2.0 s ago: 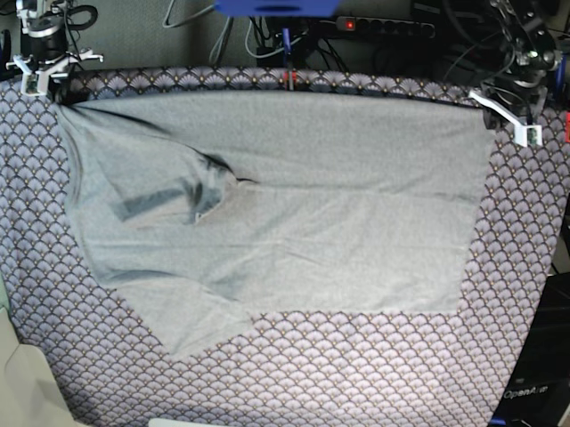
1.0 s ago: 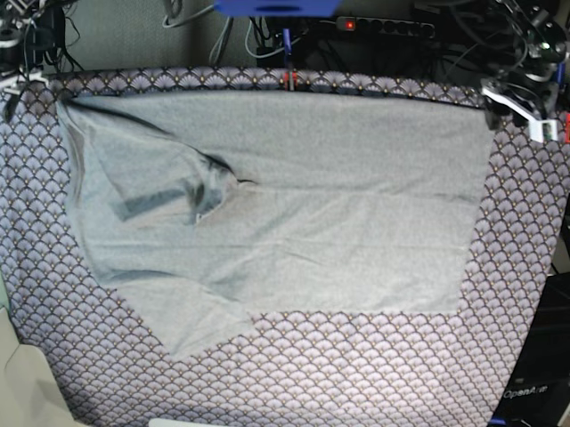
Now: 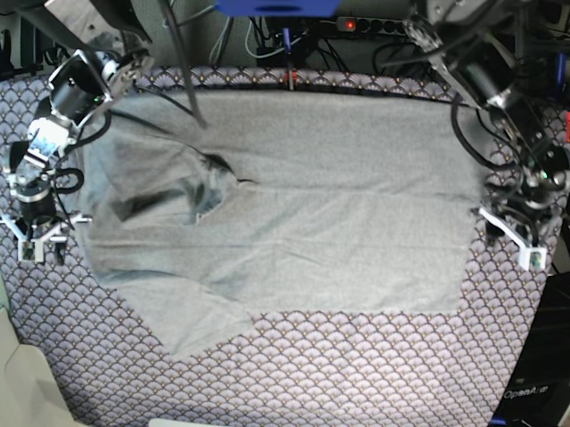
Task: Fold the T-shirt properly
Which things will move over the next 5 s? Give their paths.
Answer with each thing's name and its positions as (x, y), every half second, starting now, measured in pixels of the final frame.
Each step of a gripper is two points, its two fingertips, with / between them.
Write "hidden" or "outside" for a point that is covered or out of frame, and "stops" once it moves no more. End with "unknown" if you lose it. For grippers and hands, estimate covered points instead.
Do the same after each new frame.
robot's left gripper: (510, 243)/(486, 243) (511, 282)/(488, 284) (472, 296)/(450, 298) (474, 300)/(452, 302) (474, 300)/(452, 302) (475, 301)/(451, 304) (469, 293)/(437, 300) (475, 302)/(444, 310) (461, 288)/(430, 296) (446, 290)/(444, 291) (445, 290)/(444, 291)
robot's right gripper: (64, 263)/(48, 263) (65, 278)/(51, 277) (99, 297)/(75, 298) (114, 290)/(88, 291) (121, 277)/(96, 278) (114, 275)/(111, 275) (114, 275)/(111, 275) (113, 271)/(111, 271) (113, 271)/(110, 271) (113, 271)/(110, 271) (101, 272)/(98, 272)

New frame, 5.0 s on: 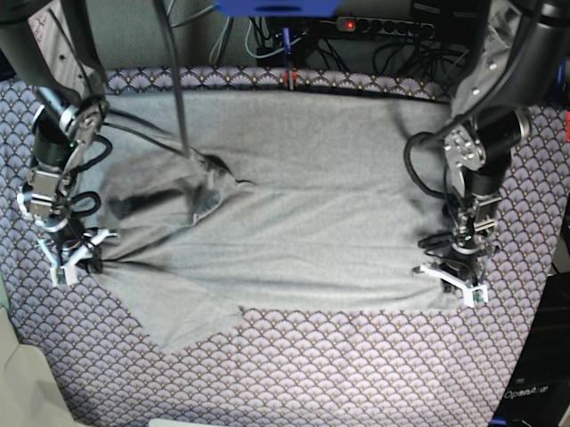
grey T-shirt: (270, 209) (268, 207) (268, 206) (268, 205) (267, 202) (266, 191) (264, 181) (264, 170) (264, 161) (264, 154) (263, 151)
robot's left gripper: (445, 290)/(444, 291) (444, 290)/(443, 290) (444, 289)/(443, 289) (449, 290)/(448, 291) (443, 303)/(442, 303) (452, 273)/(450, 273) (448, 257)/(447, 257) (456, 241)/(454, 241) (476, 237)/(474, 237) (477, 210)/(475, 210) (478, 196)/(476, 195)
robot's right gripper: (101, 272)/(98, 272) (89, 271)/(86, 271) (91, 268)/(89, 268) (91, 268)/(88, 268) (88, 257)/(85, 257) (73, 246)/(70, 246) (58, 237)/(56, 238) (54, 210)/(52, 211) (55, 179)/(52, 180) (64, 151)/(61, 151) (69, 131)/(66, 131)

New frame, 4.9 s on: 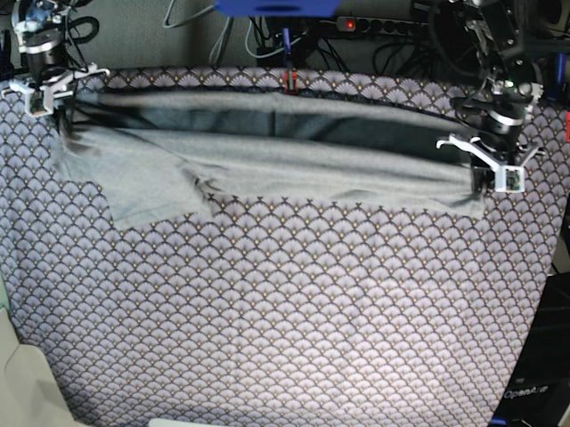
robot's left gripper: (478, 196)/(476, 195) (477, 183)/(475, 183) (479, 178)/(478, 178) (477, 163)/(475, 163) (491, 165)/(463, 162) (487, 162)/(460, 160) (491, 163)/(464, 162) (501, 161)/(474, 161) stops
robot's right gripper: (68, 133)/(65, 133) (71, 118)/(68, 118) (74, 105)/(71, 105) (77, 99)/(74, 100) (80, 98)/(72, 100) (66, 94)/(48, 96) (30, 104)/(13, 104) (64, 130)/(45, 132) (89, 153)/(66, 157) (106, 152)/(82, 156) (111, 143)/(88, 146)

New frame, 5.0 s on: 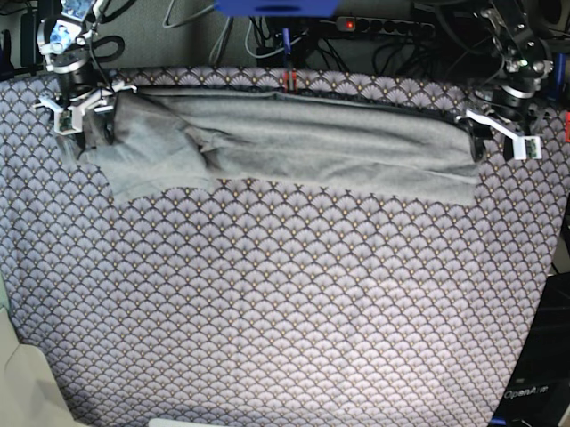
robot's right gripper: (111, 143)/(88, 146) (117, 166)/(93, 172) (135, 190)/(112, 200) (139, 188)/(117, 197) (138, 193)/(116, 201) (121, 194)/(119, 195) (131, 169)/(128, 170) (137, 133)/(134, 134) (81, 136)/(78, 137) (78, 132)/(75, 133) (86, 129)/(71, 132)

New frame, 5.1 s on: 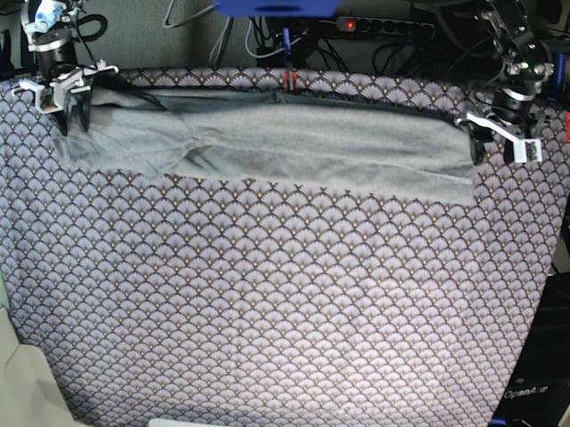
grey T-shirt: (268, 141) (268, 141) (268, 141) (268, 141) (268, 141) (268, 141) (268, 141) (268, 141) (267, 142) (263, 143) (239, 142)
robot's left gripper: (500, 163)/(473, 163) (512, 160)/(486, 161) (522, 167)/(490, 169) (519, 173)/(486, 176) (520, 181)/(486, 183) (499, 182)/(464, 181) (486, 168)/(453, 169) (483, 169)/(451, 170) (474, 169)/(455, 170) (442, 178)/(438, 178) (358, 190)/(354, 187)
robot's right gripper: (87, 129)/(69, 132) (71, 140)/(49, 143) (60, 140)/(40, 142) stops

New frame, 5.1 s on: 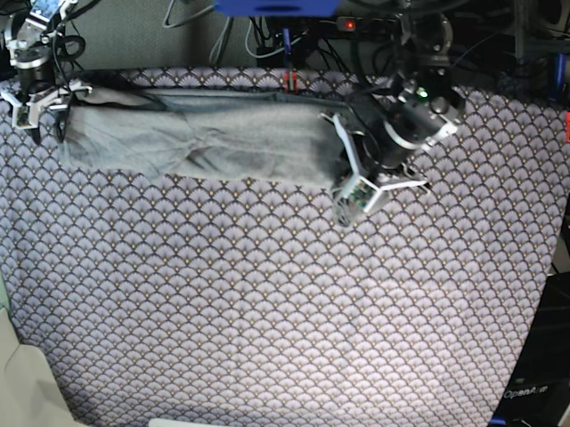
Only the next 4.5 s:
grey T-shirt: (234, 141) (220, 141) (213, 140) (207, 139) stops
robot's left gripper: (345, 186)/(341, 183) (263, 161)/(260, 157) (242, 156)/(239, 151) (233, 157)/(231, 153) (229, 167)/(211, 140) (303, 188)/(281, 166) (310, 167)/(289, 149) (318, 167)/(298, 149) stops
robot's right gripper: (63, 140)/(43, 141) (63, 140)/(43, 141) (63, 140)/(43, 141) (63, 140)/(43, 141) (63, 139)/(43, 140) (59, 143)/(39, 145) (28, 163)/(8, 164) (39, 152)/(22, 154) (45, 146)/(31, 142) (66, 139)/(50, 135)

